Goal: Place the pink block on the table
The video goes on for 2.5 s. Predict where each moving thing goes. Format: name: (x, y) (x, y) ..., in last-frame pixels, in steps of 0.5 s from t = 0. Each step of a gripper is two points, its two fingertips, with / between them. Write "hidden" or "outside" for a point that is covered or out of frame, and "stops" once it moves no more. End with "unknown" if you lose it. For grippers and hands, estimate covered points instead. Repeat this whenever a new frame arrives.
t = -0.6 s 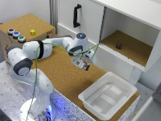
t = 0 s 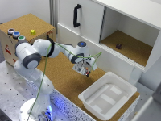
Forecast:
pinkish-red block: (87, 72) (91, 73) stops
gripper: (89, 69)/(86, 67) (92, 70)/(89, 69) (93, 68)/(90, 67) (92, 65)/(84, 62) (91, 63)/(83, 60) (91, 63)/(83, 60)

